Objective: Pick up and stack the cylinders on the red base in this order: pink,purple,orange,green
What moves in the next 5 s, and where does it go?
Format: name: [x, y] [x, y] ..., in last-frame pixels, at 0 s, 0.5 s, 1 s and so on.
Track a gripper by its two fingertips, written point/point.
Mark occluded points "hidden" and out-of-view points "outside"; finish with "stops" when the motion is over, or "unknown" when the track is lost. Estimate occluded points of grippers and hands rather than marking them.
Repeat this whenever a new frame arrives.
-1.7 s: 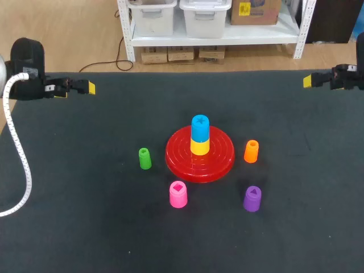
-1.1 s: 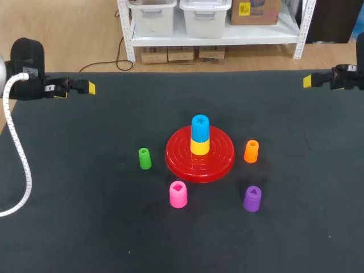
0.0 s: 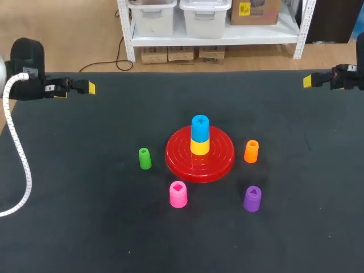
robot's left gripper: [66, 94]/[92, 91] [67, 94]/[94, 91] [67, 92]/[86, 103] [70, 92]/[75, 109] [91, 97]/[88, 124] [95, 105]/[91, 134] [90, 105]/[85, 134] [92, 108]/[86, 137] stops
robot's right gripper: [306, 84]/[331, 86] [306, 84]/[331, 86] [306, 84]/[331, 86] [306, 84]/[331, 86] [306, 84]/[331, 86] [306, 84]/[331, 86] [306, 84]/[331, 86] [306, 84]/[331, 86] [306, 84]/[331, 86] [306, 84]/[331, 86] [294, 76]/[319, 67]

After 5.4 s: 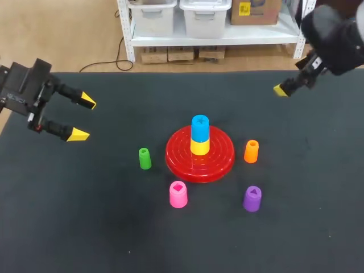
robot's right gripper: [278, 90]/[299, 67] [273, 96]/[291, 67] [261, 135]/[267, 102] [231, 169]/[230, 132] [214, 181]/[211, 145] [201, 197]/[197, 161] [188, 200]/[183, 165] [183, 203]/[179, 169] [180, 205]/[177, 173] [180, 208]/[177, 175] [180, 206]/[178, 176]

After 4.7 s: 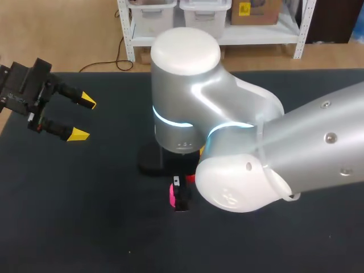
pink cylinder: [178, 195] [178, 195] [179, 191] [183, 140] [197, 103] [197, 105] [199, 109] [201, 114] stops
robot's right gripper: [181, 207]/[178, 175] [180, 201]/[178, 181] [180, 196]/[179, 183] [184, 147]/[184, 133] [198, 108]/[199, 94] [197, 110]/[199, 97] [198, 113]/[201, 101] [201, 119]/[204, 108] stops

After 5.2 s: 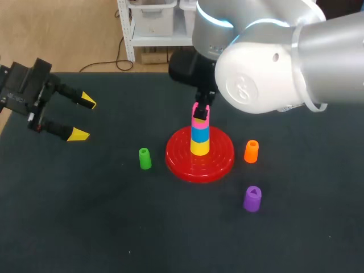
purple cylinder: [253, 199] [253, 199] [253, 199] [253, 199] [253, 199] [253, 199] [253, 199] [252, 196] [250, 190] [246, 159] [237, 129]
robot's right gripper: [199, 120]/[203, 108] [195, 121]/[203, 95] [215, 116]/[222, 85] [246, 170]/[250, 136] [253, 198]/[257, 163] [251, 205]/[256, 172] [249, 205]/[254, 174] [251, 205]/[256, 179] [251, 197]/[253, 185] [241, 168]/[244, 156] [245, 115]/[249, 102]

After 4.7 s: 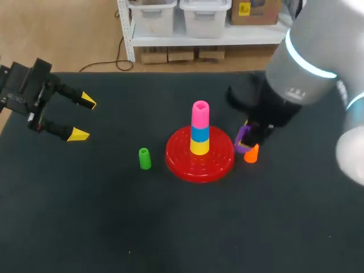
purple cylinder: [245, 140] [232, 122] [219, 104] [206, 86] [204, 93] [202, 99] stops
robot's right gripper: [242, 146]/[246, 134] [238, 106]/[243, 92] [219, 92]/[222, 78] [205, 89]/[209, 77] [200, 99]/[204, 88] [200, 103]/[204, 92] [200, 106]/[204, 95] [199, 105]/[203, 94] [198, 103]/[208, 74] [233, 110]/[244, 81] [247, 142]/[259, 115]

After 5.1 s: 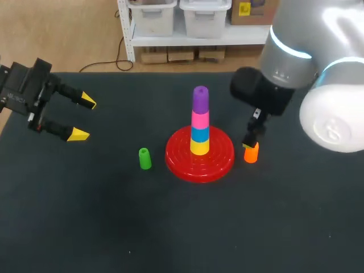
orange cylinder: [251, 151] [251, 151] [251, 151] [251, 145] [250, 139] [249, 117] [244, 79] [223, 79] [205, 79] stops
robot's right gripper: [248, 145]/[260, 118] [249, 154]/[262, 129] [247, 158]/[261, 135] [248, 156]/[259, 138] [252, 151]/[257, 143] [245, 120]/[250, 112] [246, 78]/[250, 67] [227, 74]/[230, 62] [204, 83]/[206, 72] stops

